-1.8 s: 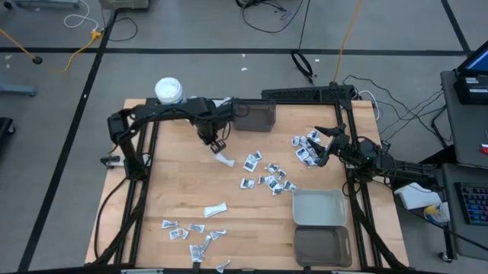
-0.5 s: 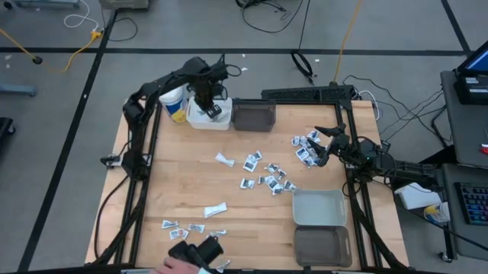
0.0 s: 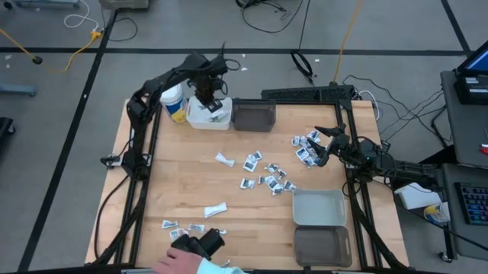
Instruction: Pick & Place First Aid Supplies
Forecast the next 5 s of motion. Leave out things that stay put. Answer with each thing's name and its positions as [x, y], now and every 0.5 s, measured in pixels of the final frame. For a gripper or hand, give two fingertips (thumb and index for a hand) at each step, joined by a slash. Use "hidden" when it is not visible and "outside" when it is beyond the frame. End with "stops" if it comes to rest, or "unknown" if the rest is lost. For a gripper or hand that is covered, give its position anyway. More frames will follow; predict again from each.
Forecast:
human hand: [188, 263]/[169, 250] [195, 267]/[178, 256] [195, 268]/[179, 257] [194, 269]/[179, 258] [198, 271]/[186, 259] [209, 272]/[202, 258] outside outside outside outside outside
robot's left gripper: [205, 107]/[205, 107] [211, 115]/[211, 115] [210, 114]/[212, 117] [206, 111]/[214, 121] [211, 103]/[207, 117] [219, 106]/[212, 118] [228, 122]/[222, 135] [227, 148]/[222, 162] [229, 153]/[224, 165] [230, 157]/[225, 168] [229, 161]/[226, 168]

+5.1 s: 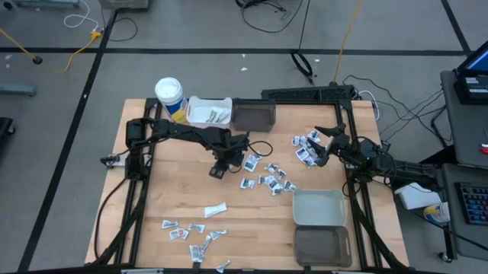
crumpled white bandage packet: hidden hidden hidden [217, 139] [210, 121] [206, 113] stops
human hand: outside outside outside outside [180, 272]/[162, 269] [178, 272]/[160, 266] [176, 270]/[157, 261] [176, 270]/[158, 262] [176, 270]/[159, 262] [174, 270]/[156, 261] [173, 269]/[155, 260]
robot's left gripper: [229, 161]/[226, 167] [227, 164]/[226, 164] [220, 154]/[220, 154] [221, 143]/[221, 143] [211, 123]/[211, 123] [206, 109]/[206, 109] [206, 111]/[206, 111] [207, 113]/[207, 113] [207, 108]/[209, 116] [208, 103]/[211, 113] [204, 103]/[207, 113]

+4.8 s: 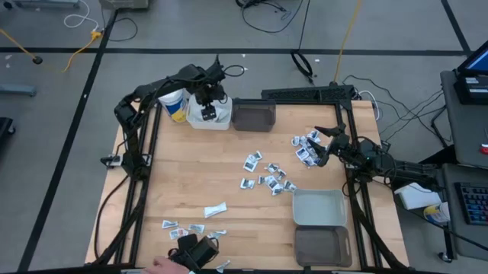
long white bandage packet: [215, 209] [215, 209] [215, 209] [215, 209] hidden [215, 209] [215, 209] [215, 209] [214, 209] [212, 202] [209, 193]
robot's left gripper: [207, 103]/[210, 113] [208, 117]/[210, 128] [209, 153]/[208, 165] [205, 178]/[206, 191] [208, 199]/[210, 212] [219, 199]/[222, 212] [220, 200]/[224, 212] [223, 200]/[227, 212] [223, 203]/[224, 208] [223, 204]/[223, 205] [212, 190]/[212, 191]

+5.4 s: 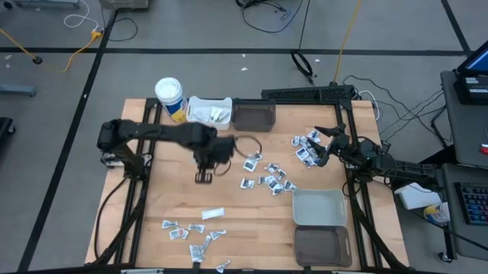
long white bandage packet: [202, 165] hidden hidden [209, 113] [209, 115] [210, 116] [210, 116] hidden hidden [210, 116] [210, 116]
human hand: outside outside outside [212, 261]/[196, 244] [212, 260]/[196, 244] [210, 262]/[194, 245] [202, 267]/[186, 253] outside outside outside outside
robot's left gripper: [208, 167]/[208, 167] [208, 132]/[208, 132] [213, 110]/[213, 110] [214, 112]/[214, 112] [214, 117]/[214, 118] [213, 108]/[215, 116] [211, 108]/[214, 118] [214, 118]/[216, 128] [212, 148]/[215, 159] [207, 176]/[210, 189] [206, 198]/[208, 211]

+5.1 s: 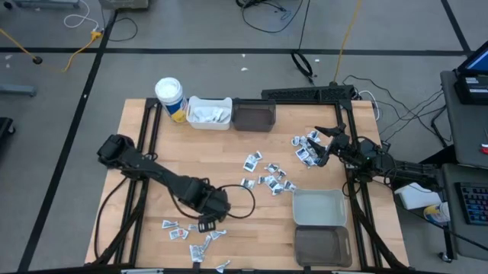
human hand: outside outside outside outside outside outside outside [185, 272]/[169, 262] [189, 267]/[172, 256] [194, 262]/[175, 250] [192, 260]/[173, 248]
robot's left gripper: [209, 202]/[210, 215] [212, 205]/[214, 218] [213, 204]/[215, 215] [216, 213]/[216, 213] [216, 203]/[216, 203] [209, 187]/[209, 187] [206, 151]/[206, 151] [209, 118]/[209, 118] [210, 110]/[210, 110] [211, 115]/[212, 116] [208, 111]/[212, 116]

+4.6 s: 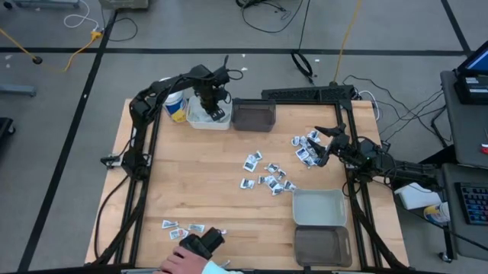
human hand: [194, 261]/[175, 248] [191, 260]/[172, 247] [175, 272]/[158, 267] outside outside outside outside outside outside outside outside
robot's left gripper: [211, 115]/[212, 116] [207, 110]/[212, 117] [206, 102]/[212, 112] [207, 128]/[209, 141] [202, 166]/[201, 181] [199, 197]/[198, 213] [212, 215]/[213, 232] [222, 218]/[223, 235] [228, 220]/[230, 237] [225, 223]/[227, 239] [221, 228]/[222, 244]
robot's right gripper: [307, 140]/[314, 128] [307, 140]/[314, 128] [307, 140]/[314, 128] [307, 140]/[314, 128] [307, 140]/[314, 128] [307, 139]/[314, 128] [307, 140]/[314, 128] [307, 139]/[314, 128] [307, 139]/[314, 128] [307, 140]/[313, 130] [305, 148]/[308, 137]

